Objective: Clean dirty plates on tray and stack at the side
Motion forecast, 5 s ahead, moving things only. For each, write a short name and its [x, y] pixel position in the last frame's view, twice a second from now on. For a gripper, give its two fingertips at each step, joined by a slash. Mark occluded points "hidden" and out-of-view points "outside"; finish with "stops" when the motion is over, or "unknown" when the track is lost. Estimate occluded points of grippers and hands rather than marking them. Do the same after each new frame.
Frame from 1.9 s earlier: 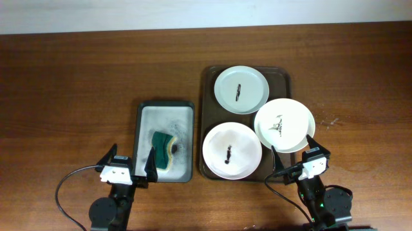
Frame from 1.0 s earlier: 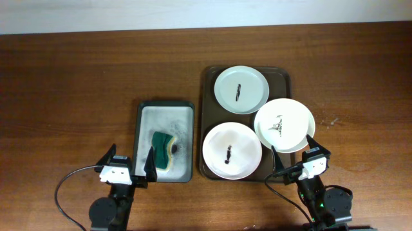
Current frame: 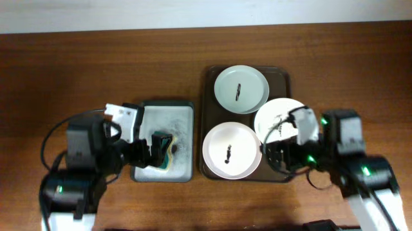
green and yellow sponge: [163, 151] [163, 151] [162, 152] [165, 152] [168, 152] [168, 153] [168, 155] [174, 158] [222, 155] [218, 149] [178, 140]
pale pink plate: [232, 151] [233, 151] [233, 151] [233, 151] [233, 151] [233, 151] [233, 151] [233, 151] [233, 151] [239, 148] [248, 145]
robot's left gripper: [142, 130]/[173, 138] [153, 143]/[180, 146] [150, 144]/[172, 144] [165, 150]/[165, 150] [163, 159]/[175, 159] [157, 145]/[176, 144] [154, 151]/[179, 150] [169, 153]/[169, 153] [238, 151]/[238, 151] [211, 149]/[211, 149] [180, 124]/[180, 124]
robot's right gripper: [260, 149]/[287, 140] [255, 155]/[266, 156] [260, 155]/[260, 155] [260, 155]/[260, 155] [260, 155]/[261, 155] [260, 155]/[261, 155] [260, 155]/[261, 156] [261, 156]/[261, 156] [261, 156]/[261, 156] [259, 157]/[259, 157] [271, 149]/[271, 149]

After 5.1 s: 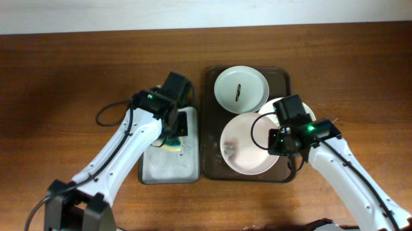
green and yellow sponge: [170, 138] [170, 147] [171, 150] stops
pale pink plate: [250, 144] [248, 131] [243, 127] [273, 125] [327, 121] [369, 119] [362, 128] [357, 136] stops
cream white plate: [286, 124] [286, 124] [286, 124] [286, 124] [286, 124] [286, 124] [285, 119] [283, 120] [250, 145] stops
pale blue plate: [241, 90] [241, 90] [241, 90] [241, 90] [241, 90] [240, 90] [235, 89] [231, 89] stops
robot's left gripper: [173, 129]/[173, 129] [154, 142]/[182, 139] [146, 142]/[178, 141] [145, 142]/[178, 140] [145, 142]/[177, 141] [145, 142]/[177, 140] [145, 142]/[177, 140] [145, 142]/[177, 140] [145, 142]/[177, 140] [173, 144]/[173, 144] [162, 162]/[175, 160]
robot's right gripper: [279, 145]/[279, 145] [278, 130]/[278, 130] [274, 131]/[274, 131] [266, 128]/[266, 128] [296, 129]/[296, 129] [386, 151]/[386, 151] [318, 119]/[329, 126] [309, 128]/[309, 128] [274, 148]/[282, 149] [276, 143]/[292, 144] [276, 144]/[292, 145]

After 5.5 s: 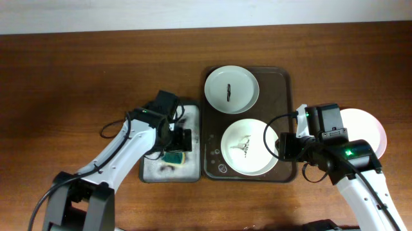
green and yellow sponge: [174, 150] [175, 147] [213, 140] [231, 141] [242, 144] [222, 140] [178, 141] [174, 155] stops
cream white plate: [250, 147] [250, 147] [257, 147] [257, 146] [255, 145] [253, 144] [263, 141] [259, 133] [263, 130] [278, 125] [337, 122]
robot's left gripper: [158, 149]/[188, 146] [169, 147]/[169, 147] [219, 124]/[219, 124] [243, 126]/[243, 126] [255, 140]/[255, 140] [221, 129]/[221, 129] [175, 144]/[175, 144] [151, 133]/[183, 130] stops
robot's right gripper: [276, 144]/[292, 145] [275, 142]/[290, 143] [274, 147]/[279, 148] [283, 151]/[286, 152] [282, 149]/[282, 149] [277, 150]/[278, 151] [297, 146]/[297, 146] [289, 133]/[289, 133] [289, 129]/[289, 129] [290, 128]/[290, 128] [383, 150]/[383, 150]

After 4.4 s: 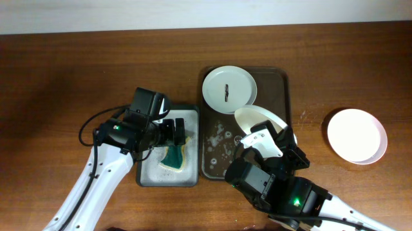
green and yellow sponge: [174, 155] [174, 155] [174, 155] [174, 155] [174, 155] [174, 155] [204, 130] [210, 134] [216, 139] [166, 140] [167, 147]
cream white plate: [265, 126] [331, 118] [359, 136] stops
pale blue plate: [229, 90] [229, 90] [229, 90] [229, 90] [246, 139] [245, 141] [245, 141] [239, 141] [234, 142] [255, 132] [258, 120]
robot's left gripper: [151, 133]/[183, 131] [151, 133]/[183, 131] [151, 134]/[183, 131] [151, 134]/[183, 131] [151, 134]/[183, 132] [168, 142]/[182, 143] [205, 119]/[205, 119] [251, 135]/[251, 135] [209, 128]/[209, 128] [166, 136]/[166, 136] [145, 126]/[178, 127]
robot's right gripper: [289, 129]/[289, 129] [356, 138]/[356, 138] [303, 97]/[316, 104] [254, 89]/[254, 89] [273, 143]/[276, 143] [274, 136]/[287, 136] [274, 137]/[283, 139] [268, 142]/[268, 142] [261, 146]/[261, 146] [283, 128]/[283, 128] [284, 123]/[285, 123]

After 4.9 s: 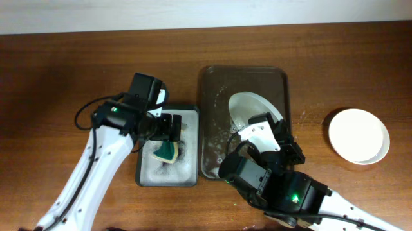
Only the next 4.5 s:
pale blue plate: [257, 119] [260, 121] [308, 127] [355, 133] stops
robot's left gripper: [145, 128]/[178, 129] [145, 126]/[178, 127] [144, 126]/[178, 127] [144, 126]/[178, 127] [144, 126]/[178, 127] [144, 126]/[178, 127] [92, 144]/[132, 141] [112, 146]/[146, 145] stops
robot's right gripper: [283, 122]/[283, 122] [284, 123]/[284, 123] [381, 151]/[381, 152] [277, 156]/[305, 137] [280, 151]/[313, 143] [276, 145]/[307, 137] stops

